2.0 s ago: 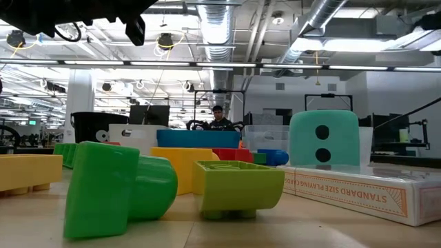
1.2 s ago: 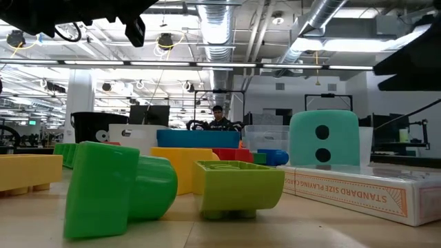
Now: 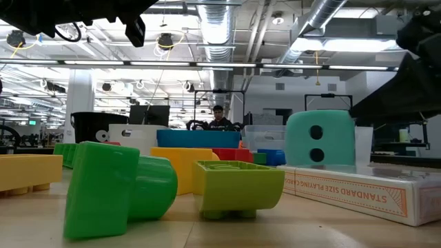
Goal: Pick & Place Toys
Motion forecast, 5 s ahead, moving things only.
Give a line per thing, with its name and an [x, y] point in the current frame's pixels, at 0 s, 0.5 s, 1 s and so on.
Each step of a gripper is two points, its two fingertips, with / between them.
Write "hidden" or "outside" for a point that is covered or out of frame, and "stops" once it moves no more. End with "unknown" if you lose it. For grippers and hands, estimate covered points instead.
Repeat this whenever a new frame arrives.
teal foam die: [320, 144] [313, 144] [306, 144] [298, 143] [295, 143] [276, 126] [248, 97] [219, 69] [223, 81] [215, 92] [201, 109]
robot's right gripper: [348, 114]/[355, 122] [335, 118]/[344, 126] [314, 115]/[327, 127] [298, 123]/[317, 136] [295, 129]/[313, 141] [295, 125]/[311, 137] [267, 76]/[282, 90] [218, 56]/[234, 66] [227, 74]/[238, 84] [220, 74]/[231, 85] [196, 90]/[211, 99]

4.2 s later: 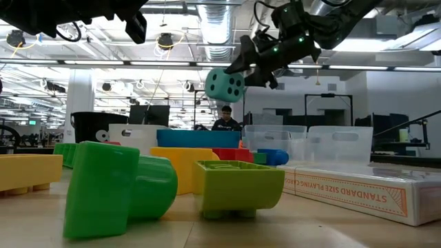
teal foam die: [225, 85] [208, 97] [201, 126] [195, 139] [192, 142] stops
robot's right gripper: [225, 70]/[236, 81] [209, 84]/[220, 94] [194, 85]/[209, 96] [190, 73]/[205, 84] [234, 21]/[256, 35] outside/[316, 17] outside outside outside outside outside

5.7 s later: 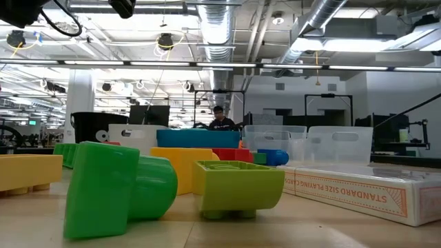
purple foam die: hidden hidden [439, 134] [440, 133] [427, 132] [364, 137] [315, 141] [298, 140] [275, 140] [254, 139] [243, 138]
playing card box: [365, 190] [364, 190] [362, 190] [362, 190] [350, 188] [295, 177] [264, 170] [263, 169] hidden [266, 166] [266, 166]
robot's right gripper: outside outside outside outside outside [398, 145]/[381, 143] [361, 130]/[374, 149] [319, 81]/[348, 139] [263, 84]/[310, 140] [226, 82]/[274, 130] [209, 75]/[257, 117]

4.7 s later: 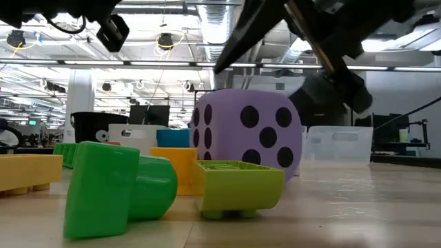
purple foam die: [246, 138] [240, 138] [240, 138] [240, 138] [240, 138] [240, 138] [244, 139] [254, 141] [264, 142] [270, 143] [270, 143]
robot's left gripper: outside outside outside [104, 7]/[104, 7] [160, 42]/[160, 42] [197, 85]/[197, 85] [211, 91]/[211, 91] [288, 141]/[288, 141] [263, 37]/[263, 37] [189, 57]/[189, 57] [220, 126]/[220, 126]
robot's right gripper: [215, 73]/[263, 120] [212, 63]/[258, 98] outside/[270, 55] [228, 3]/[281, 69] outside/[266, 27] outside outside outside outside outside outside/[279, 6]

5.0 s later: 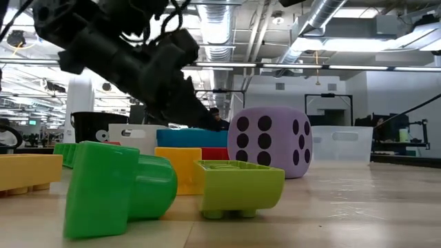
robot's left gripper: [220, 126]/[220, 126] [232, 115]/[232, 115] [232, 117]/[232, 117] [234, 118]/[234, 118] [234, 119]/[234, 119] [230, 116]/[230, 116] [231, 119]/[231, 119] [232, 117]/[232, 117] [234, 114]/[234, 114] [233, 111]/[233, 111] [237, 111]/[237, 111]

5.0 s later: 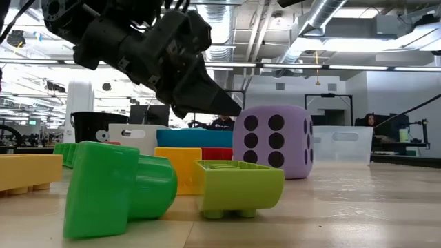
purple foam die: [273, 143] [276, 143] [276, 143] [298, 143] [302, 143] stops
robot's left gripper: [237, 111]/[237, 111] [245, 95]/[245, 95] [236, 119]/[236, 119] [253, 141]/[253, 141] [222, 96]/[222, 96] [164, 64]/[164, 64] [155, 45]/[155, 45] [156, 45]/[156, 45] [156, 45]/[156, 45] [156, 45]/[156, 45] [159, 54]/[159, 54]
robot's right gripper: outside/[278, 5] outside/[278, 5] outside/[277, 5] outside/[276, 3] outside/[305, 19] outside [403, 67]/[399, 96] [413, 96]/[404, 121] outside/[410, 111] outside/[400, 126] [438, 103]/[392, 121]

